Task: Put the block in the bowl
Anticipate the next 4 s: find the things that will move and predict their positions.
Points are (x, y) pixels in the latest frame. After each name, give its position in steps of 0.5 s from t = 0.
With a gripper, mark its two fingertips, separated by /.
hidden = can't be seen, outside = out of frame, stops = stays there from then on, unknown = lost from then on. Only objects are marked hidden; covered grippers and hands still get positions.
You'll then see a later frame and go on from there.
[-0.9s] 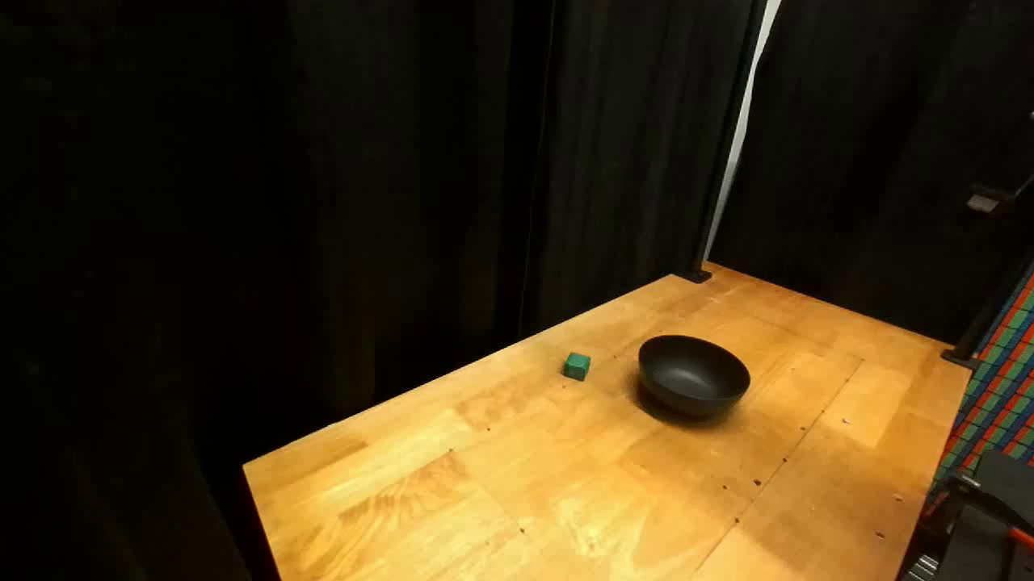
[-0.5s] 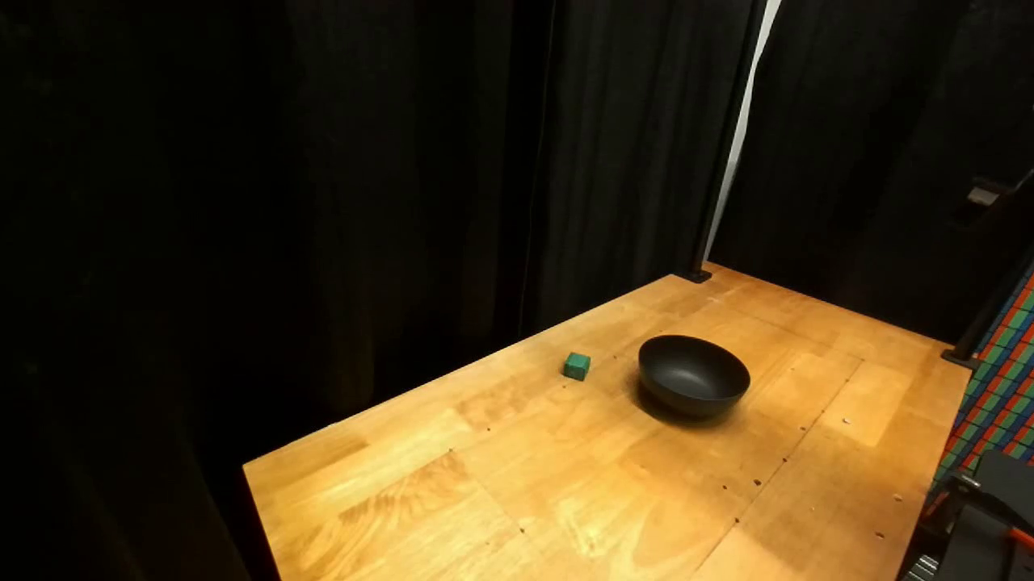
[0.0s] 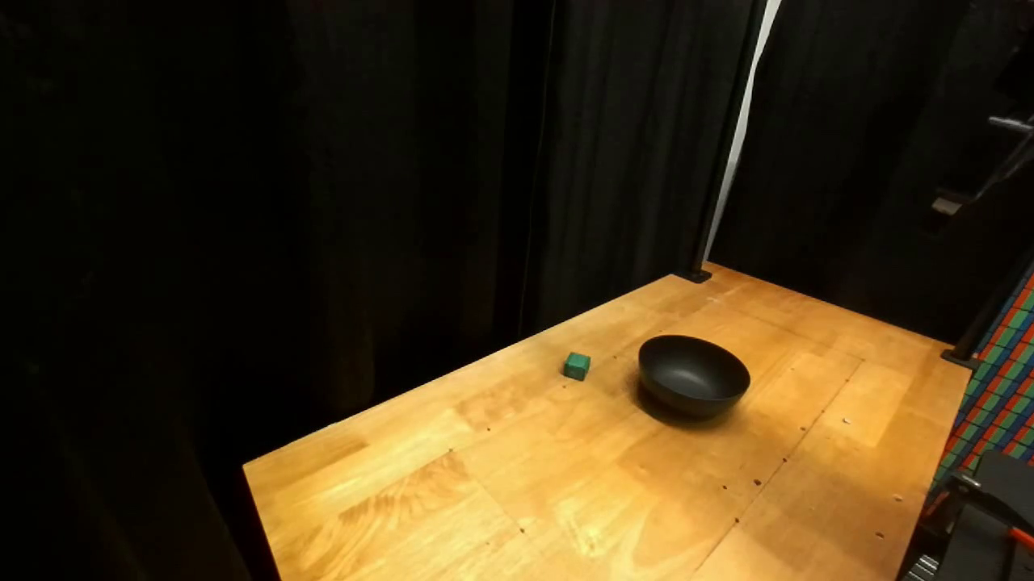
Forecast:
green block: (577, 366) (577, 366) (577, 366) (577, 366) (577, 366) (577, 367) (577, 367) (578, 366) (595, 341)
black robot gripper: (939, 210)/(927, 231) (761, 251)/(767, 269) (686, 283)/(704, 289) (618, 315)/(647, 308) (549, 347)/(591, 328) (554, 357)/(591, 340) (559, 367)/(591, 353) (565, 374)/(592, 363) (582, 350)/(609, 339)

